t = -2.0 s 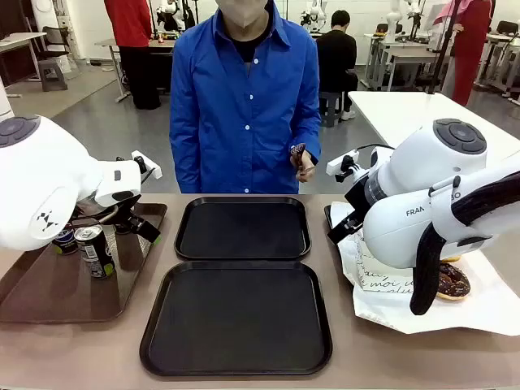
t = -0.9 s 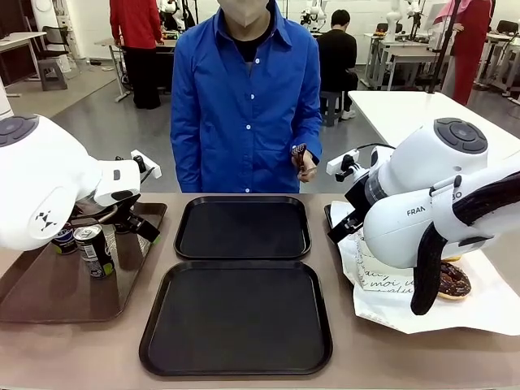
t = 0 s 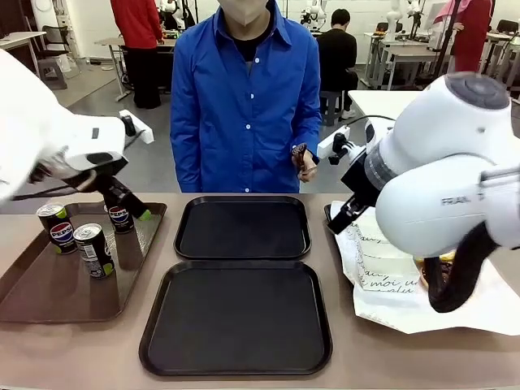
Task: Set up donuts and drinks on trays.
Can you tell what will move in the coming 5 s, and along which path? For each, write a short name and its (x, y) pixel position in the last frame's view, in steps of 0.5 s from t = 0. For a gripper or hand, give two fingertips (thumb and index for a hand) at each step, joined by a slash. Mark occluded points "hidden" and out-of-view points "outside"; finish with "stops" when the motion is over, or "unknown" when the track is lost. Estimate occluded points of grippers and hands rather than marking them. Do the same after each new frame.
red iced donut: hidden (416, 223) (416, 223) (416, 223) (416, 223) (416, 223) (415, 222) (411, 216) (408, 211) (403, 194) (398, 169)
metal tongs: (301, 159) (301, 159) (301, 159) (300, 161) (328, 163) (394, 167) (446, 172) (439, 171) (433, 169) (410, 171) (375, 174)
hand on the left: outside outside outside outside outside outside outside outside (205, 197)/(200, 206) (239, 193)/(239, 202) (297, 187)/(305, 193)
hand on the right: (305, 159)/(311, 169) (305, 159)/(311, 169) (304, 159)/(310, 169) (305, 161)/(311, 172) (338, 158)/(345, 170) (403, 158)/(411, 169) (445, 165)/(451, 179) (439, 162)/(446, 174) (433, 159)/(441, 169) (405, 163)/(414, 170) (363, 172)/(373, 175)
robot's left gripper: (146, 217)/(119, 195) (108, 221)/(81, 195) (111, 205)/(82, 189) (30, 127)/(19, 156) outside outside outside outside outside outside (28, 183)/outside
robot's right gripper: (357, 204)/(332, 228) (418, 209)/(395, 246) (423, 211)/(397, 235) (483, 222)/(473, 206) (511, 255)/(508, 222) outside outside outside stops

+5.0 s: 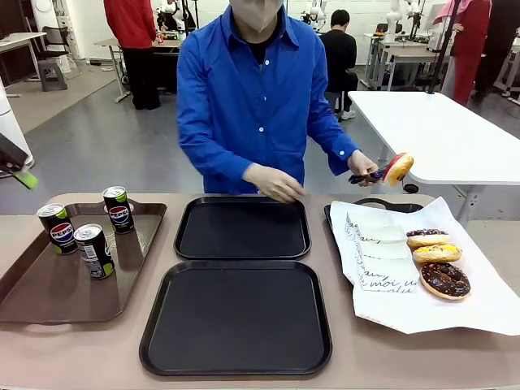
Pepsi can: (95, 252) (95, 252) (95, 252) (95, 252) (95, 252) (95, 252) (95, 252) (95, 252) (95, 252) (90, 235) (81, 224)
red iced donut: (398, 169) (390, 163) (383, 154) (284, 141) (250, 161) (234, 185) (243, 215) (274, 288) (281, 323) stops
white paper box with script: (371, 225) (371, 225) (341, 196) (237, 180) (232, 184) (233, 199) (242, 230) (272, 301) (284, 333) stops
metal tongs: (375, 174) (367, 171) (364, 167) (299, 154) (284, 161) (284, 163) (307, 159) (325, 160) (329, 163) (313, 161) (300, 158)
hand on the left: (297, 187)/(305, 193) (349, 210)/(353, 228) (323, 184)/(327, 197) (220, 163)/(221, 179) (216, 166)/(215, 180) (217, 179)/(215, 195) (224, 207)/(222, 230) (253, 274)/(248, 301) (257, 305)/(251, 334) (223, 192)/(219, 203) outside
hand on the right: (363, 172)/(373, 175) (356, 168)/(366, 172) (354, 166)/(363, 170) (309, 155)/(310, 166) (295, 157)/(291, 167) (291, 158)/(288, 168) (302, 158)/(308, 166) (314, 159)/(325, 168) (318, 159)/(330, 168) (305, 159)/(314, 169) (293, 158)/(302, 168)
robot's left gripper: (28, 183)/outside (92, 208)/(51, 207) (107, 222)/(66, 218) (103, 217)/(62, 213) (104, 226)/(63, 222) (108, 235)/(67, 232) (112, 244)/(73, 242) (111, 247)/(77, 246) (101, 250)/(87, 250) (105, 235)/(80, 235) (83, 202)/(54, 202)

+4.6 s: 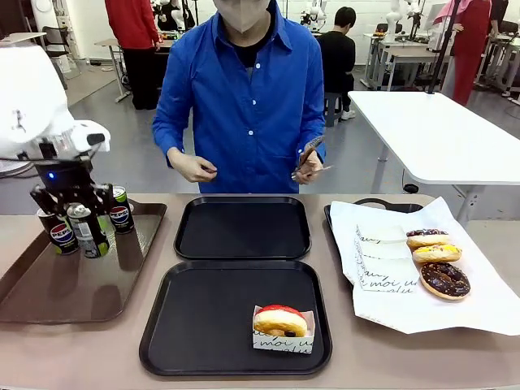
Pepsi can: (89, 232) (80, 222) (71, 213) (95, 210) (160, 225) (193, 253) (202, 263) (202, 262) (204, 273) (205, 284) (206, 282)
chocolate sprinkled donut: (428, 240) (428, 240) (428, 240) (428, 240) (428, 240) (428, 240) (428, 240) (427, 240) (423, 235) (420, 231) (420, 211)
metal tongs: (310, 161) (297, 157) (284, 154) (286, 152) (306, 156) (368, 169) (430, 186) (466, 199) (452, 189) (439, 184) (435, 176)
hand on the right: (302, 159)/(311, 169) (290, 157)/(299, 167) (279, 156)/(288, 165) (281, 154)/(290, 164) (300, 158)/(309, 167) (367, 163)/(380, 173) (432, 173)/(447, 187) (467, 190)/(476, 208) (454, 179)/(463, 197) (442, 169)/(452, 186) (436, 161)/(448, 172)
robot's left gripper: (102, 228)/(76, 228) (80, 199)/(50, 200) (83, 207)/(54, 207) (107, 201)/(80, 200) (171, 221)/(145, 213) (214, 263)/(191, 251) (214, 263)/(192, 251) (214, 264)/(192, 253) (215, 275)/(193, 265) (217, 284)/(197, 275) (216, 284)/(196, 274)

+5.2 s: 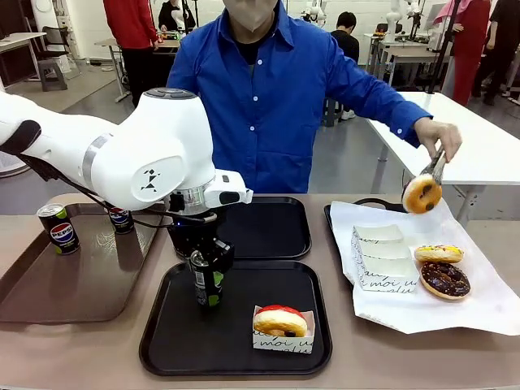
chocolate sprinkled donut: (422, 194) (396, 169) (381, 163) (380, 158) (355, 151) (284, 150) (232, 162) (236, 191) (257, 224) (277, 257) (285, 272)
white paper box with script: (378, 240) (378, 240) (378, 240) (374, 232) (283, 203) (234, 186) (223, 184) (234, 204) (255, 236) (275, 268) (283, 282)
metal tongs: (435, 168) (379, 172) (362, 172) (360, 170) (345, 162) (304, 159) (275, 162) (285, 161) (307, 158) (330, 154) (336, 153)
hand on the left: outside (262, 172)/(266, 182) (342, 213)/(353, 225) (356, 222)/(357, 238) (268, 186)/(266, 198) (222, 167)/(218, 179) (212, 164)/(208, 176) (220, 183)/(218, 197) (237, 215)/(238, 232) (255, 248)/(257, 266) (257, 257)/(253, 276)
hand on the right: (433, 154)/(447, 160) (370, 169)/(381, 174) (354, 169)/(362, 175) (352, 168)/(361, 173) (338, 167)/(347, 174) (307, 160)/(310, 170) (285, 156)/(280, 167) (290, 155)/(286, 165) (305, 153)/(308, 163) (320, 152)/(329, 161) (324, 153)/(335, 161)
robot's left gripper: (218, 280)/(198, 269) (218, 280)/(194, 264) (222, 280)/(192, 261) (211, 261)/(177, 243) (154, 257)/(117, 239) (123, 247)/(83, 235) (126, 249)/(87, 235) (124, 231)/(83, 221) (96, 185)/(52, 192) (80, 190)/(36, 199) (81, 190)/(36, 200)

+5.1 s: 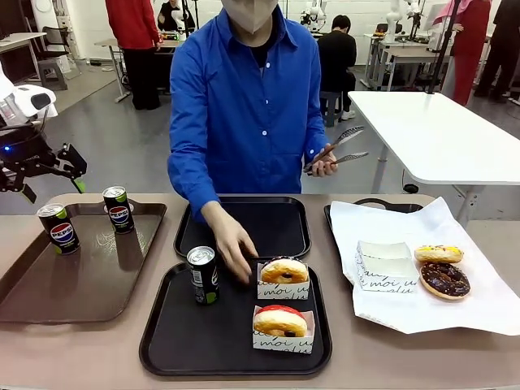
Pepsi can: (58, 229) (58, 229) (58, 229) (58, 229) (59, 229) (61, 229) (62, 229) (64, 229) (54, 213) (34, 193) (31, 191)
yellow iced donut: (439, 254) (439, 254) (439, 254) (439, 254) (439, 254) (439, 254) (439, 254) (439, 254) (437, 254) (432, 246) (414, 197)
metal tongs: (336, 154) (319, 155) (298, 151) (291, 150) (315, 156) (358, 165) (402, 174) (455, 191) (472, 218) (466, 210) (427, 179)
hand on the left: (256, 255)/(249, 275) (207, 176)/(204, 184) outside outside outside outside outside outside outside outside (201, 187)/(197, 197)
hand on the right: (323, 153)/(335, 162) (312, 156)/(321, 166) (291, 153)/(301, 164) (284, 151)/(295, 163) (308, 155)/(321, 166) (350, 161)/(367, 171) (391, 168)/(412, 176) (449, 180)/(468, 195) (467, 212)/(481, 230) (464, 202)/(473, 218) (425, 171)/(440, 185)
robot's left gripper: (81, 191)/(36, 200) (57, 194)/(11, 199) (58, 192)/(15, 196) (66, 202)/(25, 205) (74, 214)/(34, 217) (78, 220)/(38, 223) (69, 223)/(57, 224) (63, 224)/(62, 224) (69, 212)/(44, 214) (46, 178)/(18, 182) (42, 181)/(14, 185)

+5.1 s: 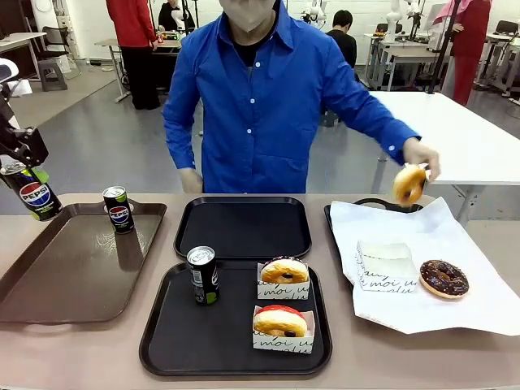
Pepsi can: (32, 192) (59, 178) (137, 173) (162, 192) (107, 204) (53, 216) (32, 221) (33, 221) (57, 209) (113, 184) (127, 181)
yellow iced donut: (409, 185) (383, 165) (375, 148) (375, 147) (320, 143) (266, 138) (233, 150) (230, 169) (244, 191) (278, 223) (285, 230)
white paper box with script: (384, 257) (384, 257) (384, 257) (382, 253) (314, 223) (246, 192) (222, 181) (227, 185) (244, 200) (276, 230) (283, 236)
metal tongs: (418, 172) (365, 175) (356, 163) (352, 160) (321, 157) (290, 153) (278, 150) (287, 143) (311, 140) (328, 141) (328, 141)
hand on the left: (201, 187)/(197, 197) (234, 175)/(236, 184) (333, 216)/(344, 227) (361, 241)/(357, 251) (297, 208)/(293, 220) (234, 176)/(229, 188) (210, 164)/(207, 177) (211, 167)/(209, 180) (226, 184)/(226, 197) (256, 218)/(261, 231) (248, 212)/(247, 224)
hand on the right: (415, 164)/(432, 178) (356, 173)/(365, 175) (342, 161)/(353, 165) (339, 158)/(351, 161) (317, 154)/(322, 160) (295, 150)/(293, 160) (285, 149)/(280, 159) (295, 147)/(293, 160) (311, 146)/(311, 159) (319, 144)/(330, 153) (318, 143)/(330, 152)
robot's left gripper: (43, 181)/(15, 185) (75, 170)/(48, 171) (148, 167)/(125, 163) (173, 188)/(154, 182) (63, 208)/(45, 198) (40, 216)/(22, 205) (41, 217)/(23, 207) (41, 217)/(23, 207) (67, 202)/(51, 191) (126, 175)/(109, 166) (137, 177)/(121, 168)

